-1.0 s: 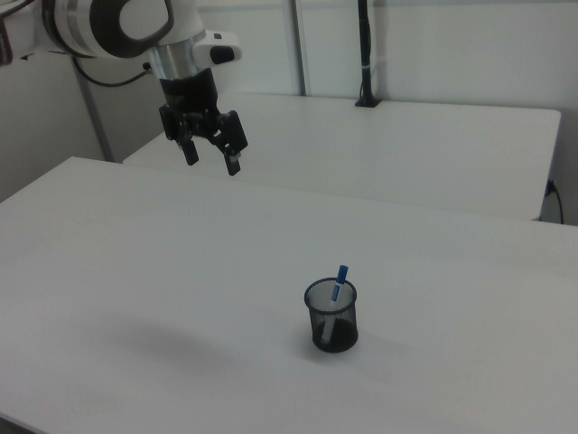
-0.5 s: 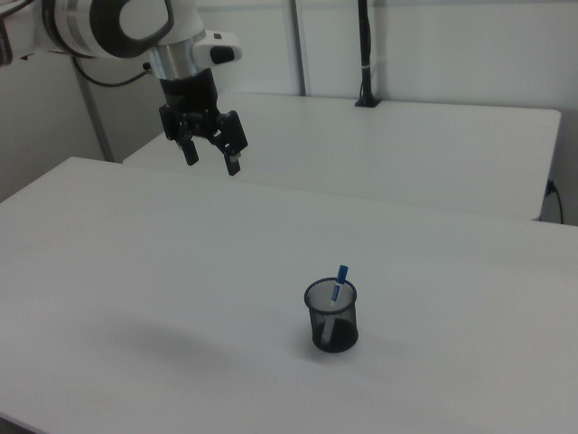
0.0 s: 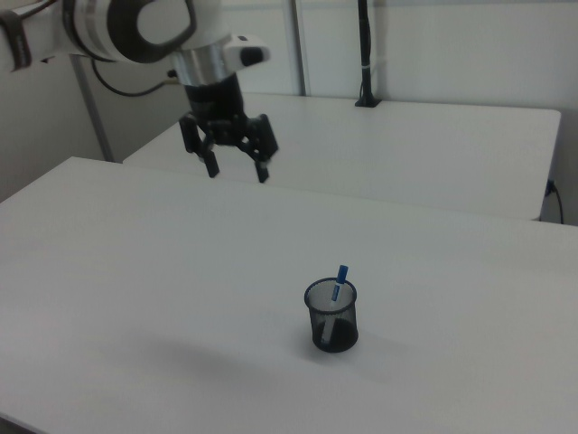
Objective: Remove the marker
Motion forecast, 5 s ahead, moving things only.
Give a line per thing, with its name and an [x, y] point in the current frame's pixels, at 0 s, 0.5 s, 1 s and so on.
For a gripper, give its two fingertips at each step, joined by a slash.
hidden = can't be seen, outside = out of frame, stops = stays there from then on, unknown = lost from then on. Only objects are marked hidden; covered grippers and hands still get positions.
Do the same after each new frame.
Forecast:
blue and white marker: [334, 305] [334, 305] [334, 305] [330, 290] [321, 263] [292, 246] [228, 247] [198, 254] [194, 268] [192, 276] [193, 276]
gripper: [264, 181]/[218, 177] [334, 236]/[289, 231] [357, 270]/[315, 264] [355, 278]/[339, 274] [352, 253]/[344, 251] [309, 185]/[301, 184] [235, 198]/[227, 197] [217, 235]/[210, 233] [216, 252]/[210, 250] [223, 252]/[199, 245] [211, 206]/[178, 197]

